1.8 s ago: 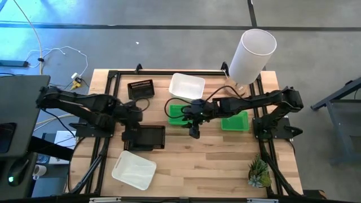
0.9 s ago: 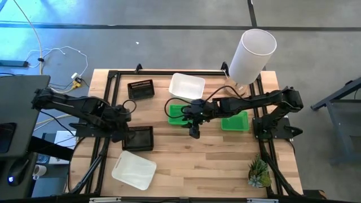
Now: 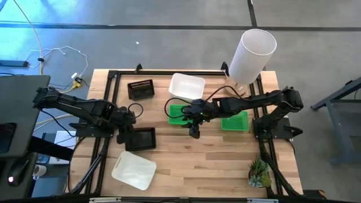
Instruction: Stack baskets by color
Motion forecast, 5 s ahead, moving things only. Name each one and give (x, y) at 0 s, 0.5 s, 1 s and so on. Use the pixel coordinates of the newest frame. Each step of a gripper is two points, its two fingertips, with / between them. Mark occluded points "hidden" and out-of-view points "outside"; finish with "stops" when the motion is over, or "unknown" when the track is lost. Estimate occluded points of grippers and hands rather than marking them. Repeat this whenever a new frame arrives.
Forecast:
robot's left gripper: (131, 130)/(131, 130) (131, 127)/(132, 131) (130, 130)/(130, 133) (131, 127)/(132, 130) (132, 121)/(133, 125) (133, 123)/(134, 127) (129, 123)/(130, 127) (124, 124)/(126, 127) stops

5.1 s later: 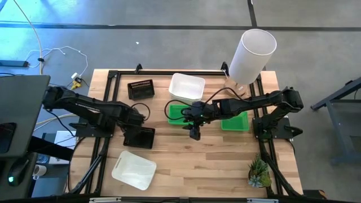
black mesh basket: (139, 137) (139, 137) (139, 137) (139, 137) (139, 137) (139, 137) (139, 137) (139, 137) (139, 136) (138, 132) (137, 128)
white plastic basket: (134, 170) (134, 170) (134, 170) (134, 170) (134, 170) (135, 171) (137, 172) (147, 172) (156, 156) (160, 140) (164, 123)
robot's left gripper: (125, 123)/(127, 126) (131, 128)/(132, 131) (136, 148)/(135, 152) (134, 152)/(133, 157) (135, 153)/(134, 157) (135, 153)/(134, 157) (134, 156)/(134, 156) (141, 159)/(141, 159) (148, 139)/(148, 139) (150, 114)/(150, 114) (151, 109)/(151, 109)
robot's right gripper: (183, 128)/(184, 123) (181, 129)/(182, 123) (181, 120)/(183, 115) (181, 120)/(183, 115) (181, 120)/(183, 115) (182, 120)/(183, 115) (182, 121)/(184, 116) (181, 129)/(183, 124) (180, 124)/(183, 119) (178, 106)/(182, 101) (181, 105)/(184, 100)

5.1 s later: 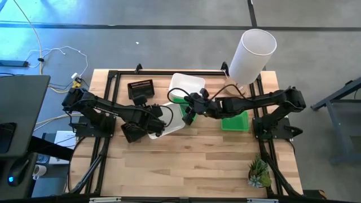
white plastic basket: (165, 120) (166, 121) (167, 125) (170, 125) (171, 124) (171, 125) (170, 122) (180, 119) (176, 117) (179, 105) (183, 93)
robot's left gripper: (151, 109)/(151, 109) (152, 110)/(152, 110) (154, 113)/(154, 113) (155, 112)/(156, 113) (156, 110)/(157, 114) (160, 116)/(161, 121) (157, 112)/(158, 118) (155, 105)/(156, 111) (153, 101)/(154, 107) (143, 88)/(145, 94) (138, 86)/(141, 92)
robot's right gripper: (181, 105)/(185, 101) (180, 110)/(183, 106) (179, 114)/(182, 110) (180, 112)/(181, 112) (182, 111)/(182, 111) (181, 108)/(181, 108) (178, 104)/(178, 104) (184, 101)/(184, 101) (183, 98)/(183, 98) (186, 80)/(186, 80) (195, 75)/(195, 75)

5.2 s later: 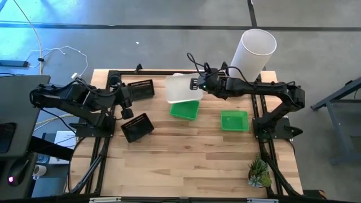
white plastic basket: (184, 89) (188, 83) (188, 82) (189, 83) stops
robot's right gripper: (200, 79)/(200, 79) (206, 80)/(206, 80) (207, 80)/(207, 80) (207, 82)/(207, 82) (208, 80)/(208, 80) (206, 78)/(209, 78) (206, 76)/(209, 76) (197, 72)/(200, 69) (192, 61)/(195, 57) (191, 60)/(194, 54) (191, 70)/(193, 63)

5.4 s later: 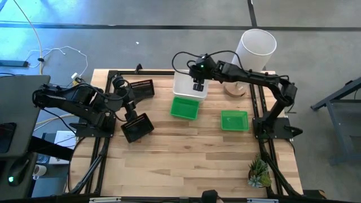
robot's right gripper: (191, 76)/(193, 70) (193, 77)/(194, 72) (195, 74)/(195, 74) (197, 68)/(197, 68) (197, 74)/(197, 74) (198, 74)/(198, 74) (196, 74)/(198, 71) (198, 87)/(199, 83) (198, 97)/(199, 93) (204, 95)/(205, 90) (213, 99)/(215, 95)

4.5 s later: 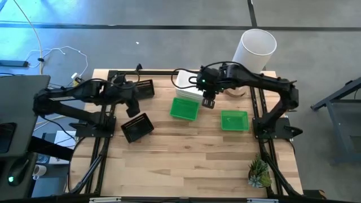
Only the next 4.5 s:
black mesh basket: (141, 90) (141, 90) (141, 90) (141, 90) (141, 90) (141, 90) (139, 91) (136, 93) (133, 100) (134, 116)
robot's left gripper: (138, 92)/(141, 97) (141, 91)/(143, 96) (142, 91)/(143, 97) (142, 92)/(142, 98) (142, 94)/(142, 100) (142, 94)/(143, 100) (142, 96)/(142, 99) (140, 100)/(140, 100) (135, 104)/(135, 104) (139, 119)/(139, 119)
robot's right gripper: (204, 95)/(205, 90) (213, 99)/(215, 95) (216, 103)/(217, 99) stops

